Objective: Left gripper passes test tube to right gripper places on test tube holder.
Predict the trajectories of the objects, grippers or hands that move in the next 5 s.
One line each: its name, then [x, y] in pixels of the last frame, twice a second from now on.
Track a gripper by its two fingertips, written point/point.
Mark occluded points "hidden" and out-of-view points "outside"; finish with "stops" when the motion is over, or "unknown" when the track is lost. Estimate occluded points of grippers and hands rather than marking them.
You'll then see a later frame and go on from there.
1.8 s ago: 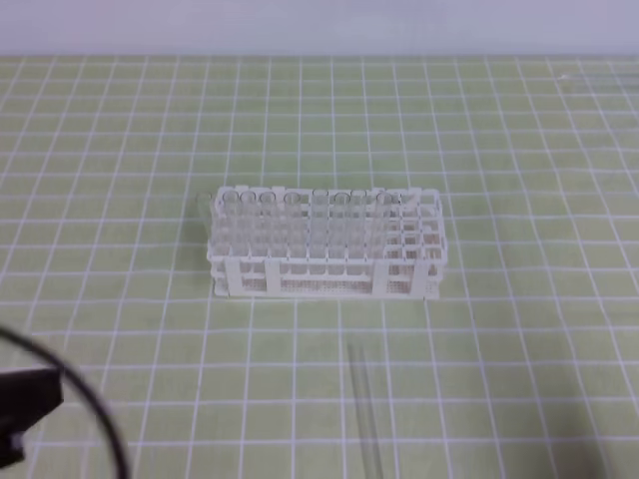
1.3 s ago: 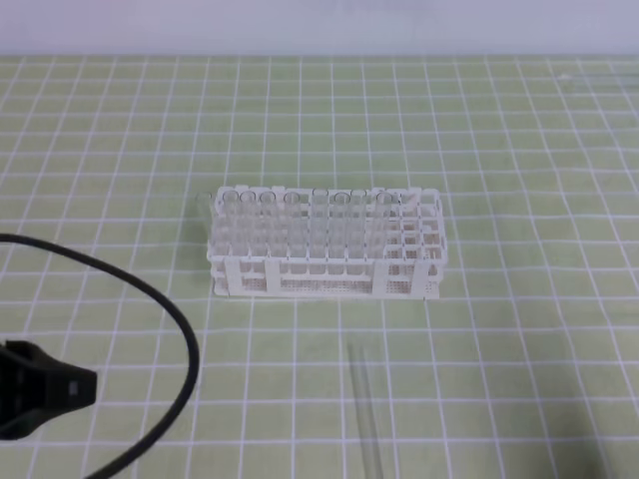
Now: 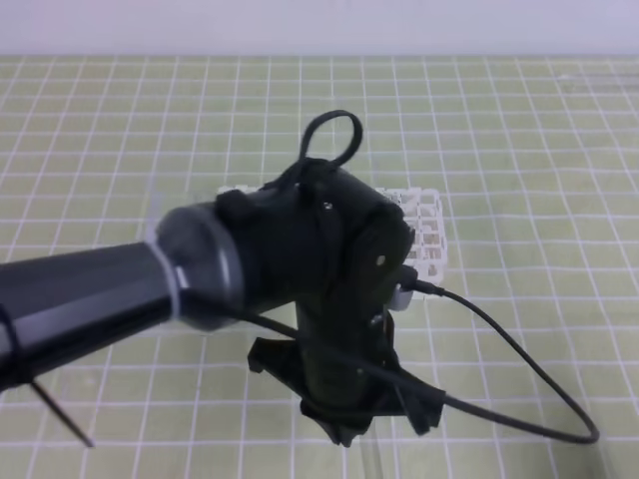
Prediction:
left gripper: [336, 443]/[347, 446] [341, 439]/[402, 443] [353, 447]/[416, 453] [349, 477]/[415, 477] [351, 477]/[406, 477] [352, 477]/[397, 477] [353, 477]/[387, 477] [356, 477]/[382, 477] [353, 477]/[377, 477] [346, 411]/[368, 415] [335, 418]/[356, 425]

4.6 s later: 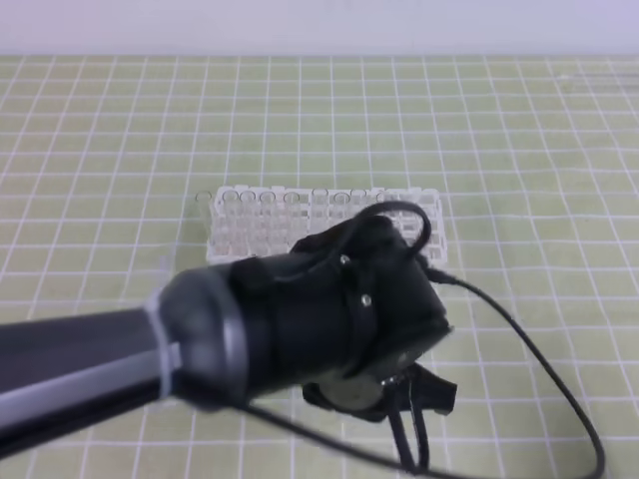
clear glass test tube: hidden hidden [377, 435] [363, 427] [365, 437] [370, 455] [386, 451] [390, 417] [380, 377] [371, 351] [386, 373]
left gripper: [344, 394]/[366, 399] [333, 424]/[353, 432] [322, 453]/[340, 464] [310, 465]/[327, 477] [310, 471]/[327, 477] [315, 477]/[331, 477] [331, 472]/[348, 477] [339, 450]/[356, 469] [334, 418]/[352, 447] [328, 392]/[346, 418] [343, 413]/[361, 439]
right gripper: outside outside outside outside outside outside outside outside outside [614, 446]/[637, 404] [637, 418]/[637, 377]

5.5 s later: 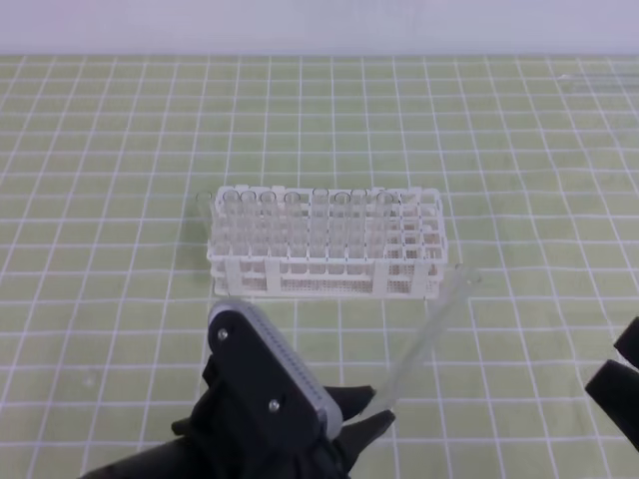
clear glass test tube: [419, 344] [429, 342] [432, 333] [430, 330] [417, 312] [392, 280] [385, 270] [380, 254] [378, 242] [378, 233] [377, 247]
left gripper: [374, 391]/[393, 414] [384, 387]/[403, 411] [386, 381]/[406, 405] [384, 377]/[404, 401] [374, 364]/[396, 386] [356, 340]/[379, 360] [352, 331]/[375, 349] [348, 316]/[371, 333] [347, 304]/[371, 321] [348, 294]/[373, 310] [354, 307]/[379, 322]
right gripper: [590, 383]/[619, 339] [555, 351]/[582, 303] [528, 326]/[549, 276] [498, 310]/[515, 258] [455, 309]/[468, 260] [432, 289]/[442, 250] [419, 246]/[430, 211] [406, 219]/[413, 184] [403, 206]/[410, 171] [402, 198]/[409, 163] [381, 216]/[390, 174]

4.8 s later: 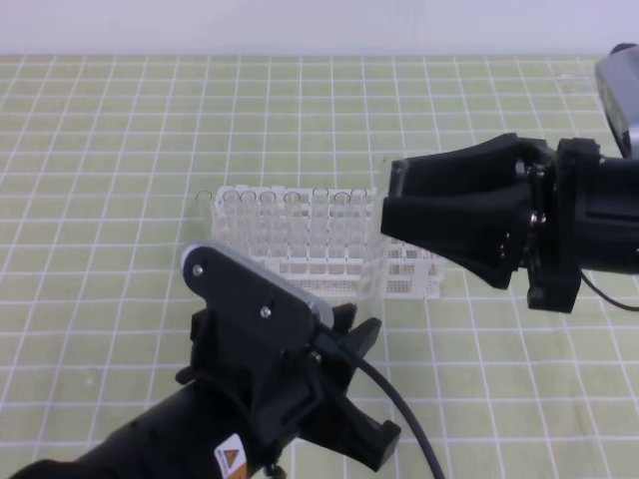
clear glass test tube: [378, 245] [374, 250] [381, 232] [378, 229] [370, 227] [369, 226] [369, 225] [370, 220] [371, 216] [382, 206] [402, 191]
left gripper: [354, 306]/[379, 321] [352, 308]/[377, 323] [361, 291]/[386, 305] [359, 289]/[384, 302] [355, 292]/[380, 304] [355, 291]/[380, 304] [355, 290]/[380, 303] [234, 306]/[280, 320] [112, 321]/[180, 337] [62, 329]/[139, 345] [61, 330]/[137, 345]
right gripper: [383, 218]/[391, 175] [377, 215]/[388, 173] [369, 223]/[382, 186] [365, 194]/[375, 159] [337, 195]/[343, 171] [335, 194]/[342, 170] [335, 193]/[342, 169] [336, 186]/[344, 162] [336, 179]/[345, 156] [348, 168]/[359, 146] [368, 151]/[381, 130]

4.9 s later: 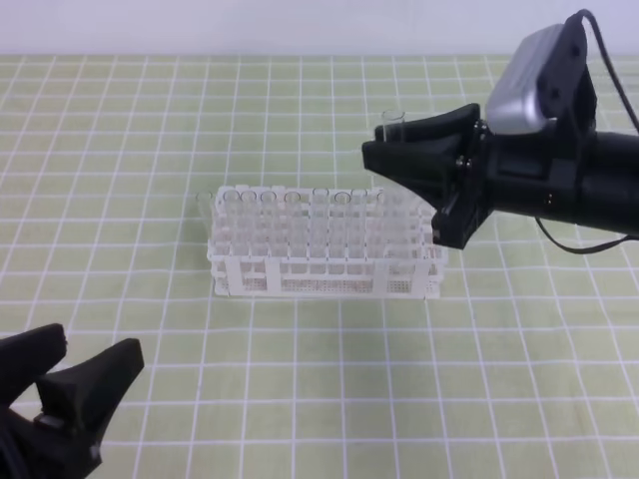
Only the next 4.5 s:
clear glass test tube: [396, 196] [423, 171] [436, 164] [439, 160] [431, 164] [431, 165] [430, 165] [426, 170] [414, 172] [400, 172]
left gripper: [61, 330]/[137, 345] [61, 330]/[137, 345] [61, 330]/[137, 345] [50, 325]/[128, 338] [3, 282]/[36, 293] outside outside outside outside outside
right gripper: [363, 156]/[376, 135] [385, 130]/[399, 109] [398, 122]/[412, 101] [401, 119]/[415, 99] [391, 123]/[404, 102] [391, 124]/[404, 102] [389, 124]/[402, 102] [380, 129]/[392, 104] [372, 130]/[382, 105] [363, 131]/[373, 106]

